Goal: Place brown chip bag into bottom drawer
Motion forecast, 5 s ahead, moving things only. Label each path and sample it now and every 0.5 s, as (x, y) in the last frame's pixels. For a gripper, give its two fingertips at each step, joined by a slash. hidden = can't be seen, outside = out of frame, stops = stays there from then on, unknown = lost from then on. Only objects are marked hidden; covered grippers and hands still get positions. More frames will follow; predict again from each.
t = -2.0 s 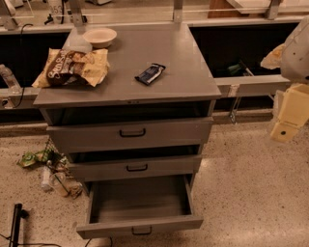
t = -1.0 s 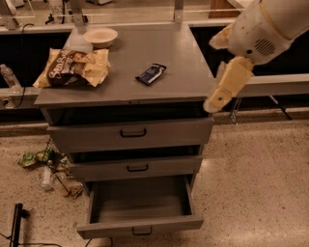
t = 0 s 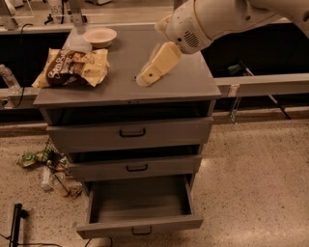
brown chip bag: (73, 68) (73, 68) (73, 68) (73, 68) (73, 68) (73, 68) (73, 68) (71, 68) (65, 69) (65, 70) (69, 81)
robot gripper: (140, 82)/(156, 27) (137, 86)/(150, 31) (127, 92)/(139, 42) (111, 88)/(122, 41) (95, 84)/(105, 40) (82, 81)/(92, 38) (73, 81)/(84, 37) (72, 80)/(81, 44) (69, 78)/(75, 61) (78, 77)/(81, 69) (86, 87)/(89, 79)

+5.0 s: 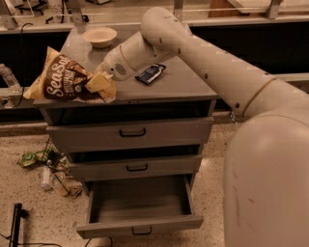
brown chip bag: (69, 81) (75, 98) (84, 118) (96, 141) (104, 144) (102, 152) (105, 165) (108, 176) (110, 181) (115, 185) (126, 195)
robot gripper: (86, 87)/(89, 79) (90, 99)/(93, 91) (97, 116)/(99, 108) (106, 140)/(108, 131) (112, 143)/(114, 135) (110, 152)/(112, 144) (113, 168)/(115, 161) (114, 180)/(116, 172) (117, 185)/(119, 177) (122, 189)/(124, 182) (132, 198)/(134, 191)

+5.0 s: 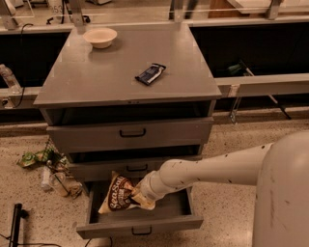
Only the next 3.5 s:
brown chip bag: (126, 195) (130, 198) (135, 200) (138, 201) (139, 200) (145, 203) (148, 203) (148, 203)
robot gripper: (132, 198)/(134, 191) (136, 200)/(138, 193) (141, 203)/(142, 196) (144, 204)/(146, 197) (145, 203)/(147, 195) (142, 204)/(147, 191) (141, 211)/(154, 181) (144, 219)/(155, 186)

